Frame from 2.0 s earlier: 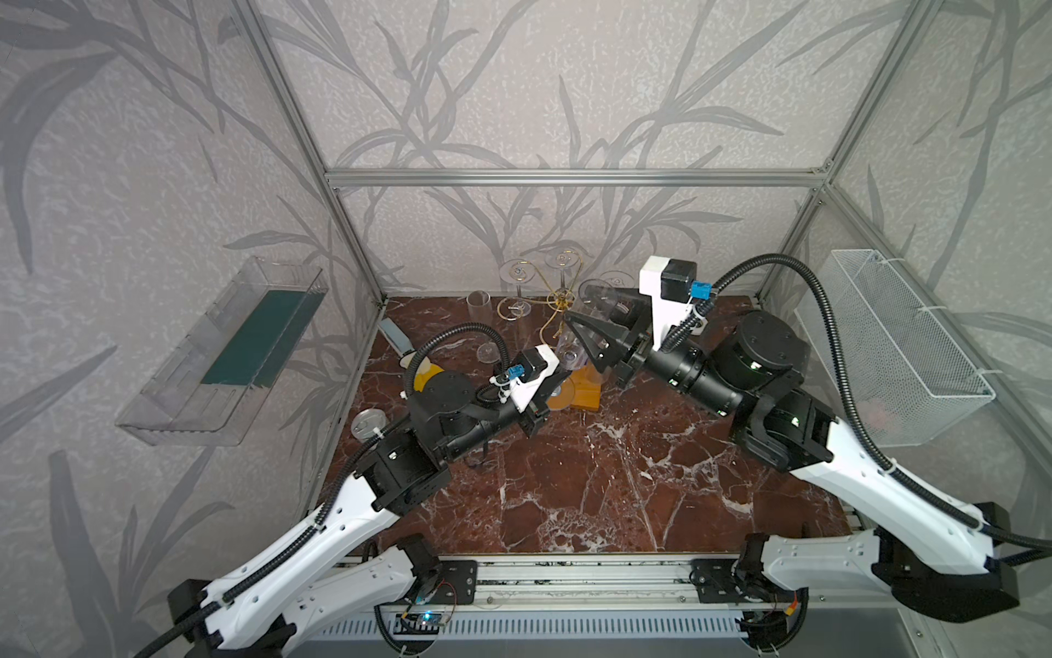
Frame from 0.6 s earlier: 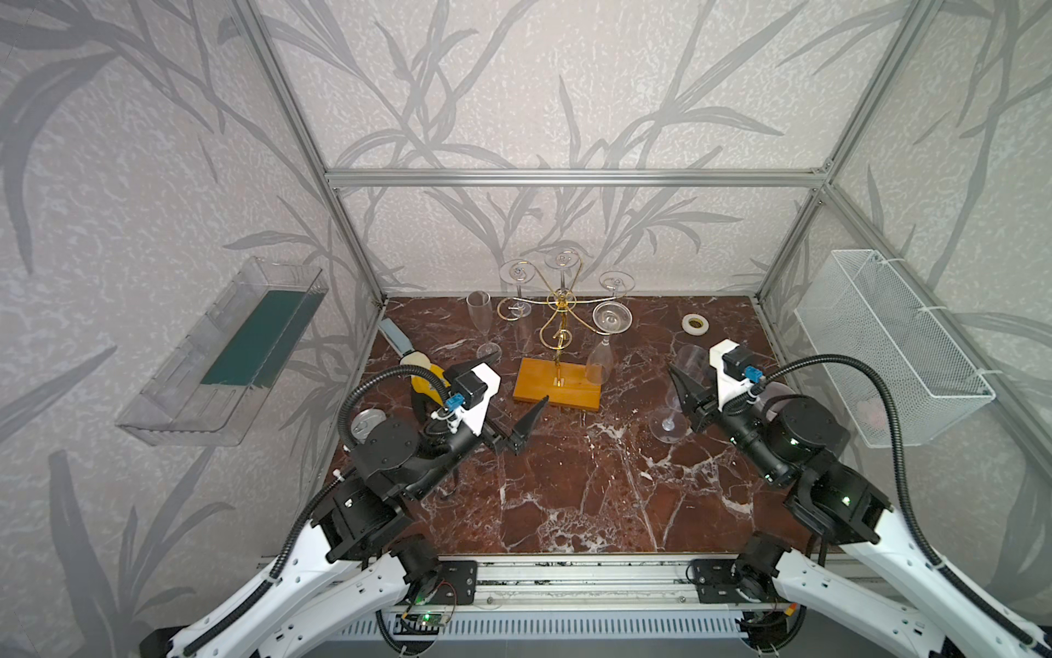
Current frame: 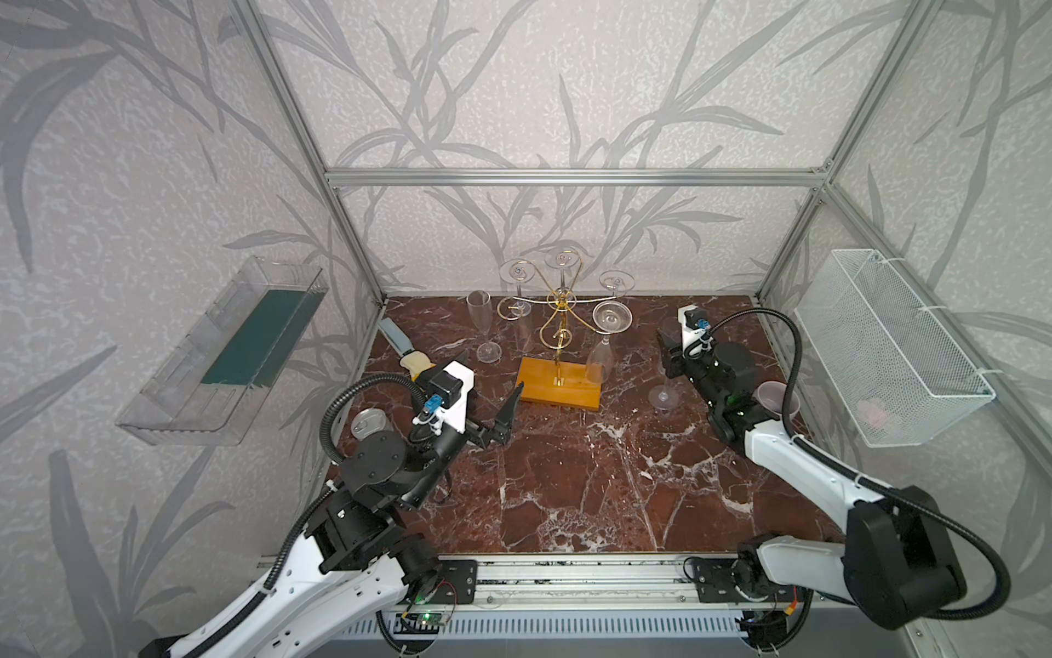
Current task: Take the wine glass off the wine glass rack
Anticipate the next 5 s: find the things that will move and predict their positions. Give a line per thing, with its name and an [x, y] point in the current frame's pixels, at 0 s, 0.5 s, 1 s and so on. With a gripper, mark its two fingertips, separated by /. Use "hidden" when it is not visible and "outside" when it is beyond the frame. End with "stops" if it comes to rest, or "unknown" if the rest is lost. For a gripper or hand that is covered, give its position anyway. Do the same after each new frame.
clear champagne flute: [671, 364] [658, 334] [653, 327] stops
robot's left gripper: [471, 353]/[524, 383] [462, 343]/[518, 365] [459, 339]/[514, 357] [461, 339]/[516, 357] [460, 340]/[514, 357] [440, 307]/[497, 318] [442, 302]/[494, 305] [448, 335]/[495, 335] [444, 350]/[489, 348] stops
robot's right gripper: [658, 332]/[678, 325] [646, 296]/[664, 290] [645, 301]/[662, 295] [644, 301]/[666, 295] [641, 306]/[673, 297] [664, 284]/[704, 274] [691, 303]/[729, 301] [649, 319]/[660, 328] [622, 312]/[629, 321] [621, 311]/[625, 316] [622, 310]/[623, 312]

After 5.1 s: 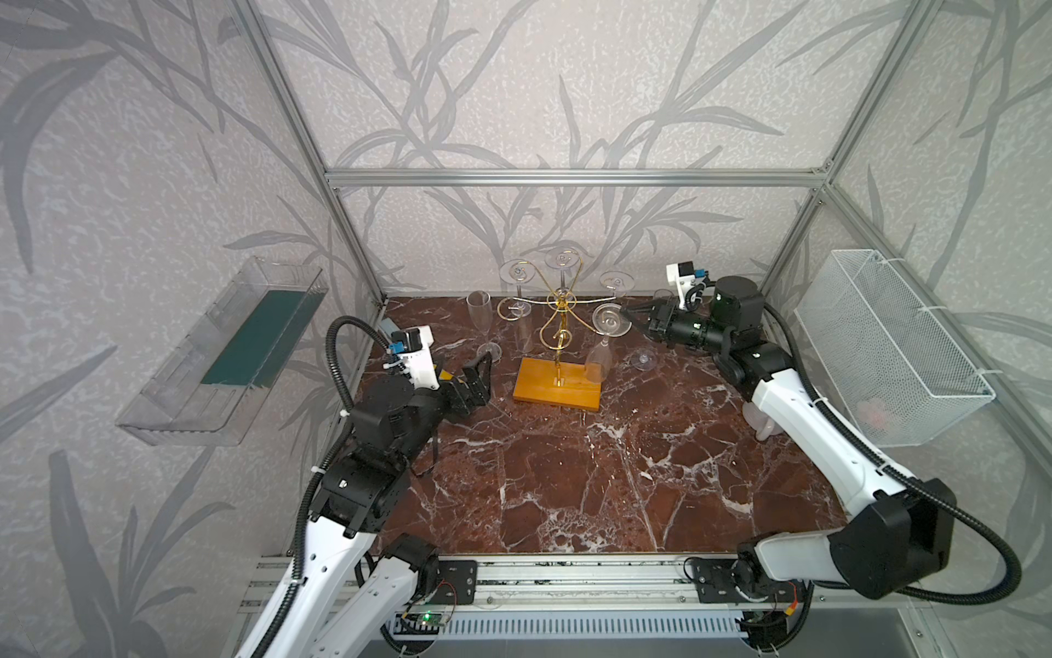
clear champagne flute: [602, 349] [606, 346] [607, 345] [598, 341] [589, 336] [595, 331] [610, 331] [631, 340] [656, 336] [670, 320] [629, 331]
robot's left gripper: [443, 358]/[488, 354] [442, 359]/[487, 355] [444, 360]/[488, 356] [442, 363]/[487, 359] [436, 365]/[481, 360] [430, 369]/[476, 365] [430, 370]/[476, 366] [430, 370]/[476, 365] [447, 357]/[487, 352] [487, 337]/[517, 335] [551, 347]/[572, 352]
robot's right gripper: [622, 310]/[623, 311] [622, 307]/[623, 308] [624, 304]/[624, 306] [622, 305]/[622, 308] [604, 298]/[604, 300] [608, 283]/[609, 285] [630, 286]/[631, 289] [651, 304]/[652, 306] [674, 295]/[674, 297] [698, 308]/[700, 306] [629, 377]/[631, 372]

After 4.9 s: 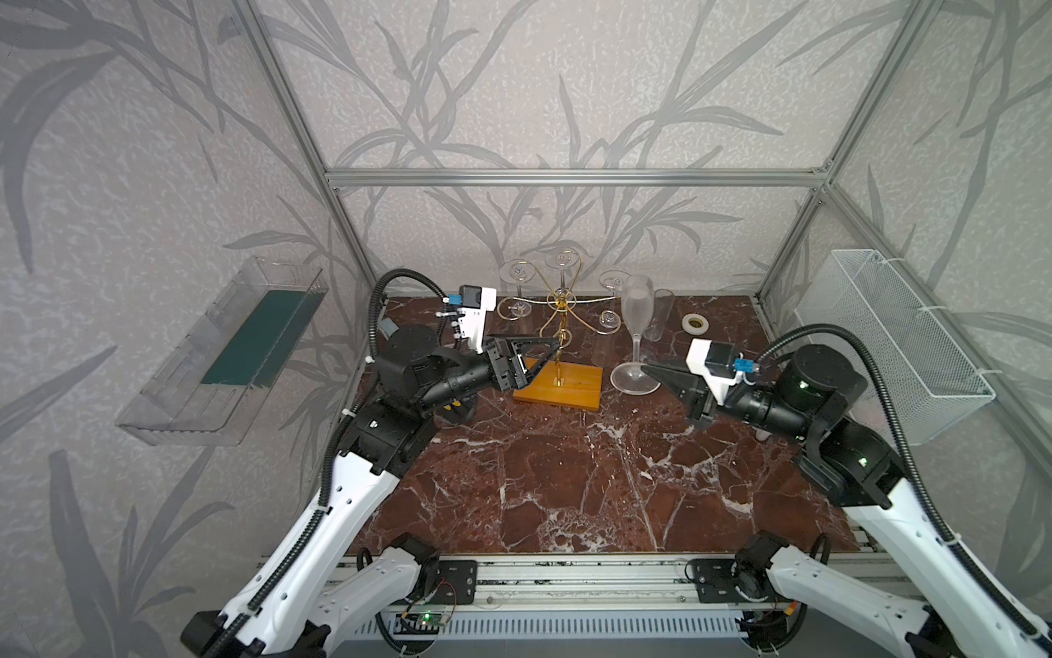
clear champagne flute: [636, 331] [602, 334] [595, 327] [588, 323] [560, 320] [553, 330] [551, 343] [559, 349] [562, 352] [567, 360] [623, 374]
robot's left gripper: [536, 340]/[558, 343] [581, 354]/[598, 360] [599, 362]/[605, 364] [603, 363]/[604, 363] [573, 361]/[576, 362] [537, 354]/[540, 356] [540, 367]/[543, 370] [547, 373]/[550, 377] [549, 375]/[552, 378] [532, 361]/[567, 399] [514, 360]/[556, 403]
robot's right gripper: [642, 367]/[644, 362] [605, 397]/[606, 392] [594, 401]/[596, 396] [591, 408]/[594, 397] [601, 421]/[632, 358] [587, 355]/[629, 301] [546, 334]/[576, 286] [540, 326]/[562, 294] [541, 329]/[557, 306] [545, 345]/[561, 321] [605, 353]/[625, 331]

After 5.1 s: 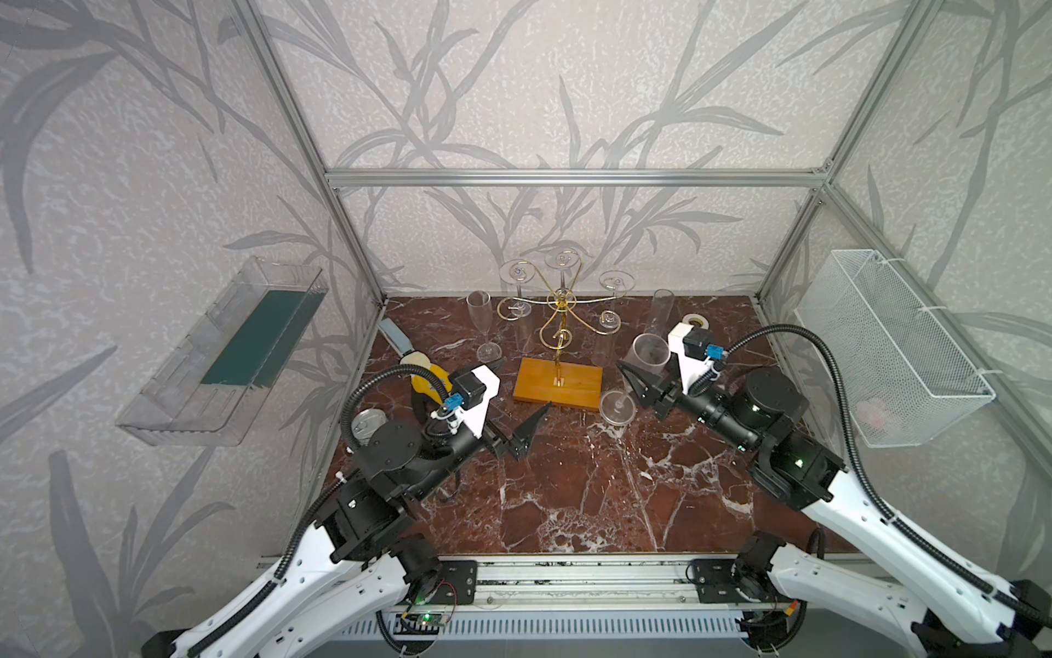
clear champagne flute: [636, 377] [679, 392] [663, 370] stops
robot's left gripper: [508, 361]/[552, 402] [500, 354]/[548, 388] [483, 348]/[535, 374] [479, 344]/[533, 366] [477, 343]/[530, 364] [477, 343]/[530, 362] [469, 336]/[524, 354] [427, 268]/[485, 274] [431, 277]/[470, 265] [479, 279]/[489, 261] [491, 283]/[497, 268]
robot's right gripper: [619, 360]/[640, 339] [658, 374]/[682, 363] [643, 346]/[665, 337] [641, 340]/[663, 332] [645, 342]/[667, 336] [645, 343]/[670, 337] [643, 344]/[682, 334] [670, 328]/[717, 318] [690, 341]/[737, 336] [689, 362]/[735, 358] [687, 369]/[732, 365]

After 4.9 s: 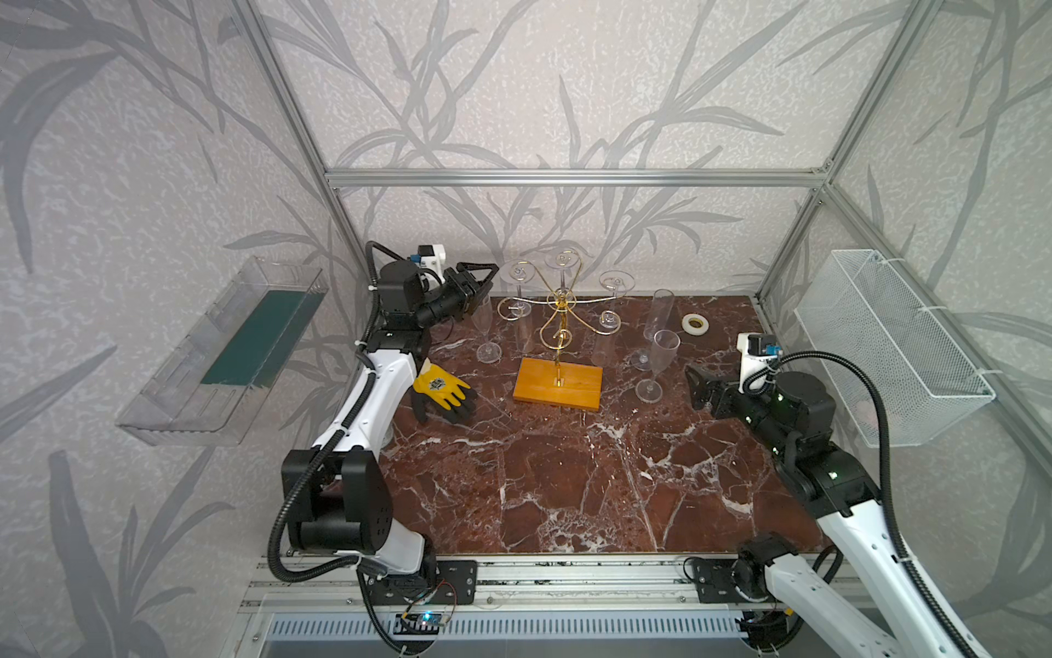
robot's left gripper: [489, 282]/[495, 267] [502, 284]/[506, 274] [504, 278]/[507, 271] [507, 271]/[508, 269] [507, 269]/[508, 267] [507, 264]/[507, 262] [512, 250]/[512, 248] [520, 258]/[521, 256] [518, 270]/[518, 269] [508, 274]/[508, 273] [487, 276]/[487, 275]

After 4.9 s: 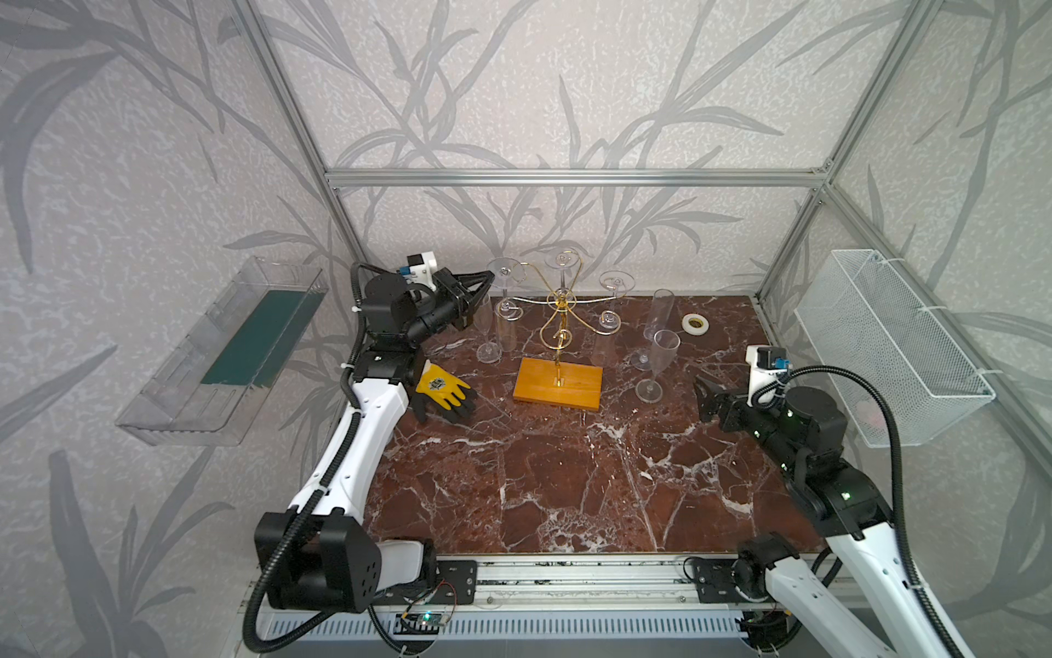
clear champagne flute: [506, 308] [491, 314] [476, 320] [460, 316] [444, 302] [449, 289] [471, 274] [517, 268] [567, 282] [602, 295] [605, 302]
robot's left gripper: [490, 276]/[490, 274] [475, 281]/[475, 279] [459, 291]/[459, 289] [451, 293]/[451, 291] [450, 293]/[451, 292] [476, 307]/[478, 308] [510, 321]/[513, 323] [556, 341]/[558, 343] [585, 377]/[585, 380] [602, 386]/[602, 388] [604, 389]/[604, 391]
robot's right gripper: [694, 379]/[740, 376] [695, 379]/[741, 375] [696, 376]/[742, 372] [701, 372]/[746, 367] [705, 362]/[749, 352] [692, 340]/[726, 324] [686, 330]/[711, 312] [650, 332]/[663, 311] [623, 345]/[633, 325] [593, 352]/[602, 336] [589, 347]/[591, 344]

